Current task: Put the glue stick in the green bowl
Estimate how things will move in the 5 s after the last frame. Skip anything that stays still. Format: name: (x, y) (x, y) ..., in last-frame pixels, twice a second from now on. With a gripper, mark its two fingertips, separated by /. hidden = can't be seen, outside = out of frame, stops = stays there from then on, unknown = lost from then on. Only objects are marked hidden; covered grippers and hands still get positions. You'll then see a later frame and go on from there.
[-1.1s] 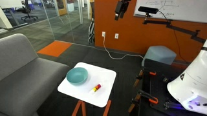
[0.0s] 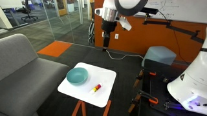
glue stick: (96, 89) (96, 89) (96, 89) (96, 89) (96, 89) (96, 89) (96, 89) (95, 89) (91, 87) (82, 79) (76, 75)
gripper: (104, 43)/(104, 50) (99, 63)/(102, 73) (97, 77)/(102, 86) (96, 80)/(101, 89) (93, 78)/(101, 86) (92, 84)/(100, 91) (92, 87)/(97, 92) (92, 89)/(95, 92) (87, 89)/(89, 92) (80, 79)/(83, 82) (71, 74)/(74, 77)

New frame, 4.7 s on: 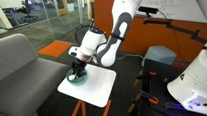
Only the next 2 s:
gripper: (74, 75)/(76, 78) (72, 74)/(75, 77) (75, 76)/(77, 79) (73, 73)/(78, 79) (71, 68)/(77, 75)

